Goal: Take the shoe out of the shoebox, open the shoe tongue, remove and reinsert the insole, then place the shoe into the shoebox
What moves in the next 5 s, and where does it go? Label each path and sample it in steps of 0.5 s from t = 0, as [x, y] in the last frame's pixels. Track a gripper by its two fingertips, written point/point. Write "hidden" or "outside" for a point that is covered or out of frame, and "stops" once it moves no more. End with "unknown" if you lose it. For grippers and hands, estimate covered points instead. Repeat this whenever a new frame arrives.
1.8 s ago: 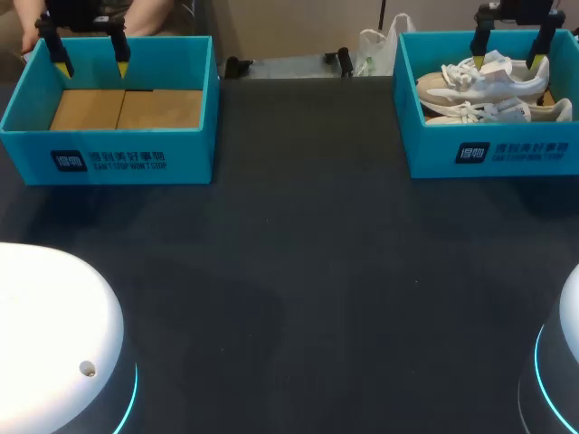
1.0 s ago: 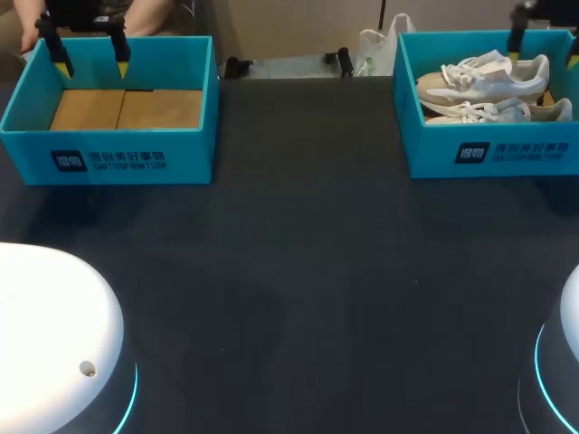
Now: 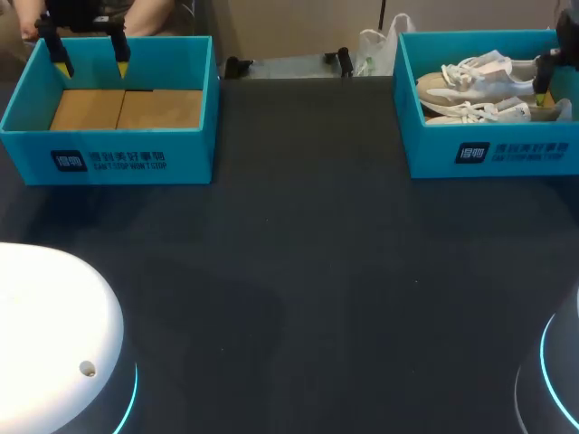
white sneaker: [498, 121] [498, 121] [498, 121] [498, 117] [498, 109] [500, 83] [502, 58] [498, 52] [492, 51] [471, 71] [432, 104]
robot's right gripper: [542, 102]/outside [542, 118]/outside [544, 124]/[577, 122] [559, 128]/[567, 128] [567, 120]/[572, 120] [577, 89]/outside outside outside outside [555, 66]/[562, 64] [519, 102]/[525, 100]

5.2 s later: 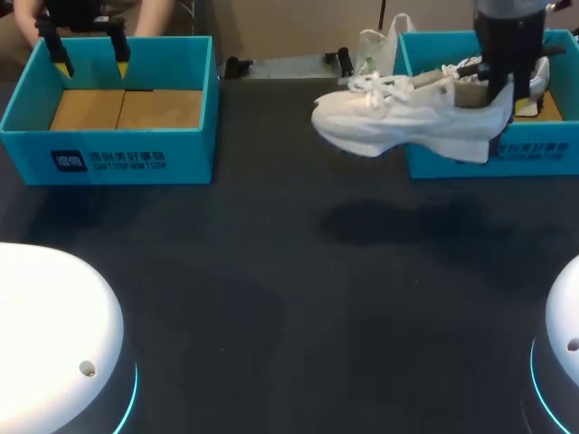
white sneaker: [415, 117] [374, 159] [356, 188] [354, 196] [345, 217] [334, 242] [325, 262] [325, 266] stops
robot's right gripper: [503, 117]/[509, 115] [465, 159]/[472, 158] [448, 197]/[455, 196] [449, 200]/[456, 199] [439, 209]/[445, 207] [415, 237]/[421, 235] [408, 254]/[413, 253] [407, 258]/[412, 257] [391, 259]/[414, 251] [378, 247]/[418, 231] [376, 242]/[407, 210]

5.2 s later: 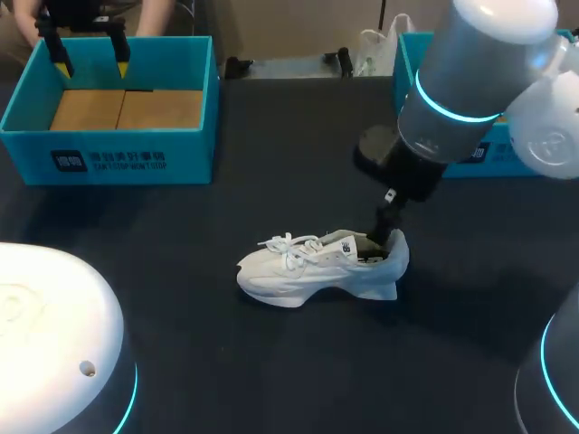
robot's right gripper: [375, 245]/[397, 208] [387, 253]/[384, 211] [399, 250]/[393, 208] [437, 261]/[427, 221] [447, 269]/[439, 227] [447, 276]/[439, 236] [435, 276]/[429, 236] [403, 282]/[401, 242] [386, 289]/[384, 250] [374, 289]/[371, 250] [372, 289]/[369, 255]

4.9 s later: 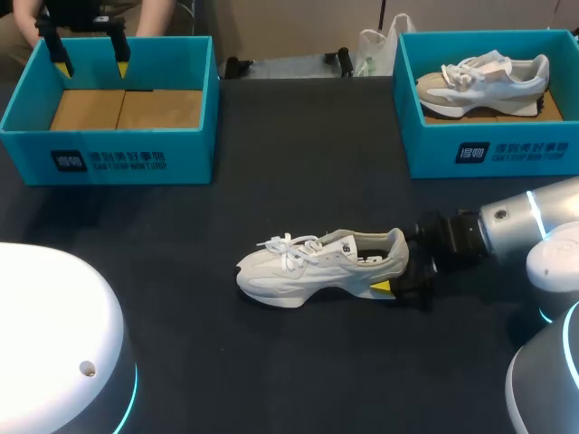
robot's left gripper: [74, 75]/[121, 75] [88, 80]/[136, 79] [122, 106]/[172, 104] [176, 145]/[227, 144] [223, 173]/[275, 175] [269, 201]/[320, 206] [301, 220]/[351, 225] [313, 238]/[362, 246] [313, 243]/[358, 252] [302, 243]/[346, 253] [297, 242]/[334, 250]

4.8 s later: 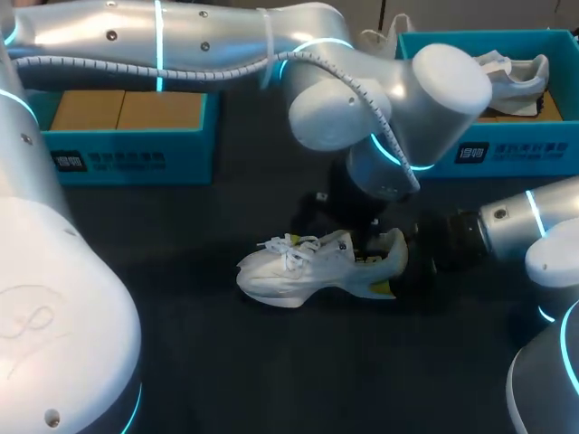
robot's left gripper: [296, 241]/[340, 250] [306, 239]/[325, 244] [298, 234]/[301, 235] [263, 236]/[272, 238] [241, 250]/[257, 254] [227, 260]/[255, 267] [231, 231]/[276, 244] [239, 185]/[287, 205] [255, 148]/[293, 181] [279, 146]/[289, 172] [315, 182]/[315, 182]

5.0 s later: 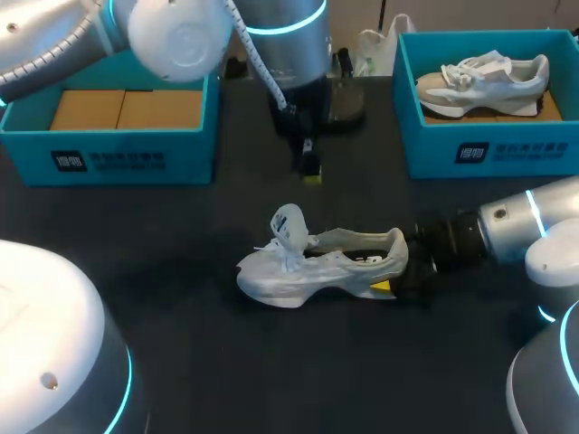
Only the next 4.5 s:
robot's left gripper: [315, 182]/[315, 182] [326, 226]/[326, 227] [337, 230]/[337, 230] [337, 230]/[337, 230] [340, 243]/[340, 244] [352, 257]/[352, 258] [355, 265]/[354, 265] [356, 270]/[356, 271] [356, 267]/[354, 274] [355, 267]/[352, 276]

